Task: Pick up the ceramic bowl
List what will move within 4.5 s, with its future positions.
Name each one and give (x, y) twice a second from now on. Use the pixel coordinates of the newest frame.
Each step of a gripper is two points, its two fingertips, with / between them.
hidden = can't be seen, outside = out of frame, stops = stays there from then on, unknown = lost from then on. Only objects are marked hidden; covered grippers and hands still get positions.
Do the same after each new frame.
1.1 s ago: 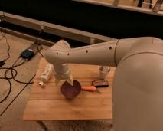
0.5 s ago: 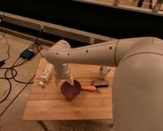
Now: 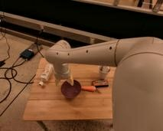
robot's right gripper: (57, 88)/(73, 86) (57, 88)/(73, 86) (57, 88)/(73, 86) (63, 85)/(78, 84) (69, 86)/(84, 86) (71, 86)/(85, 87) (72, 87)/(85, 88) (72, 89)/(85, 89) (75, 90)/(81, 90) (77, 89)/(79, 89)

